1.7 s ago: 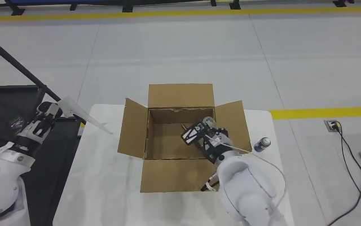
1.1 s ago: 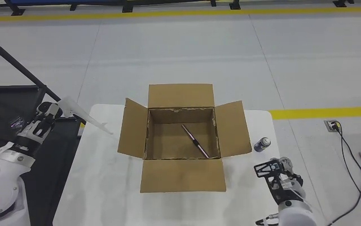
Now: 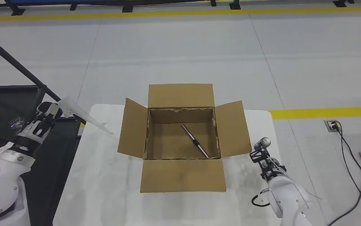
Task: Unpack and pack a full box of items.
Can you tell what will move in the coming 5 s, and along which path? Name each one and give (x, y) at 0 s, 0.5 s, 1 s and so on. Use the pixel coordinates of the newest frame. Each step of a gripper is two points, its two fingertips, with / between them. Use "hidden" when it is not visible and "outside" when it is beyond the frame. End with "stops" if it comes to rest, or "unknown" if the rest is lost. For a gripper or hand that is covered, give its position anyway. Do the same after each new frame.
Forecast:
robot's right gripper: (262, 168)/(277, 162) (253, 153)/(292, 142) (175, 145)/(205, 120) (175, 143)/(201, 121) (177, 140)/(203, 122) (185, 146)/(205, 134) (187, 142)/(199, 136) (190, 143)/(199, 138) (190, 143)/(199, 139) (192, 140)/(193, 140) (182, 143)/(201, 132)

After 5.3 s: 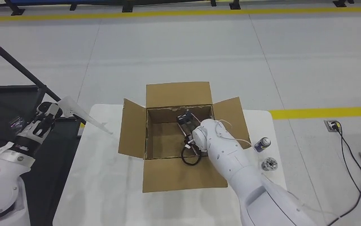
open cardboard box: (182, 134) (182, 134) (182, 134) (182, 134) (182, 134) (182, 134) (181, 134) (181, 136) (180, 137) (174, 139) (174, 139)
metal rod with black band: (188, 141) (189, 141) (189, 142) (189, 142) (185, 141) (184, 142) (184, 142) (184, 142) hidden hidden (178, 146)
robot's right gripper: (180, 143)/(202, 133) (185, 143)/(193, 138) (186, 145)/(193, 141) (186, 141)/(188, 140) (184, 138)/(184, 138) (182, 148)/(182, 148) (172, 151)/(172, 151) (161, 154)/(161, 154) (151, 156)/(151, 155) (145, 151)/(145, 150) (173, 142)/(173, 142)

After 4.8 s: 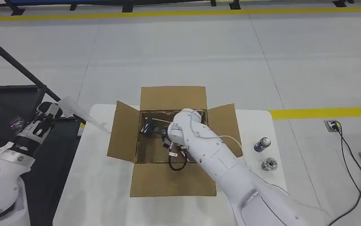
metal rod with black band: (178, 146) (178, 146) (178, 146) (178, 146) (178, 146) (178, 146) (178, 146) (177, 146) (173, 144) (164, 137) (161, 125)
robot's right gripper: (165, 142)/(165, 141) (180, 145)/(180, 145) (175, 156)/(185, 136) (172, 153)/(192, 132) (174, 153)/(185, 143) (172, 157)/(182, 147) (174, 155)/(185, 147) (180, 152)/(181, 152) (172, 148)/(172, 148) (165, 139)/(166, 138) (162, 131)/(162, 130)

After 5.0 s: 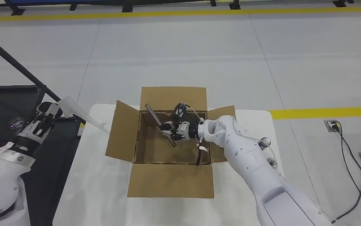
metal rod with black band: (161, 125) (164, 127) (161, 123) (205, 118) (263, 125) (248, 146) (245, 153) (246, 154) (246, 155) (247, 156) (249, 156)
robot's right gripper: (162, 131)/(162, 130) (165, 131)/(165, 131) (162, 127)/(162, 126) (202, 122)/(203, 122) (258, 130)/(259, 130) (246, 149)/(247, 149) (244, 156)/(245, 156) (244, 159)/(246, 159) (240, 157)/(250, 157) (234, 151)/(254, 144) (236, 141)/(249, 130)

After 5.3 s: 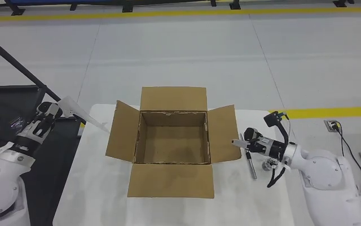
robot's right gripper: (233, 142)/(246, 133) (221, 136)/(235, 130) (213, 135)/(228, 128) (208, 136)/(223, 128) (217, 142)/(235, 129) (223, 156)/(244, 139) (230, 161)/(253, 144) (232, 162)/(258, 154) (239, 158)/(253, 154) (242, 156)/(253, 154) (243, 155)/(252, 153)

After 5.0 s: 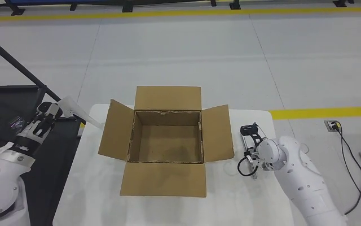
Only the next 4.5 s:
metal rod with black band: (249, 156) (248, 156) (248, 156) (248, 154) (249, 140) (238, 115) (199, 115) (176, 126) (172, 139) (171, 145)
robot's right gripper: (243, 155)/(252, 153) (243, 156)/(251, 155) (244, 156)/(249, 155) (245, 156)/(248, 156) (246, 140)/(248, 140) (242, 111)/(245, 110) (195, 115)/(197, 114) (170, 134)/(171, 132) (170, 144)/(171, 142) (165, 150)/(175, 134)

